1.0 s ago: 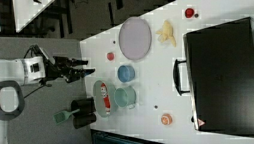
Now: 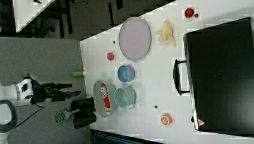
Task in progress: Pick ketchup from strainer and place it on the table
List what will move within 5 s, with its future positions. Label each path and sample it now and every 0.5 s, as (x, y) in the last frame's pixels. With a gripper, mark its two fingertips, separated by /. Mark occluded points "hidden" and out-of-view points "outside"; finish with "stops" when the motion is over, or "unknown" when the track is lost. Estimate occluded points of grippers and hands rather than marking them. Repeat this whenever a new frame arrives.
red ketchup bottle: (105, 97) (105, 97) (105, 97) (105, 97) (105, 96) (100, 93) (92, 89) (85, 84) (97, 81) (133, 80) (147, 81)
robot gripper: (81, 93)/(72, 85) (88, 94)/(81, 89) (96, 95)/(90, 92) (104, 96)/(99, 96) (106, 96)/(102, 96) (104, 94)/(99, 93) (97, 89)/(91, 89) (90, 85)/(83, 84) (103, 83)/(96, 81) (137, 84)/(131, 80) (150, 86)/(144, 82)

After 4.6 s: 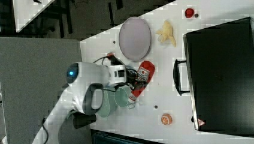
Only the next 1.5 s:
red ketchup bottle: (142, 79) (149, 82) (154, 84) (154, 84)
robot gripper: (147, 84)/(140, 80) (152, 87)/(146, 83) (155, 89)/(148, 85) (138, 82)/(127, 73)

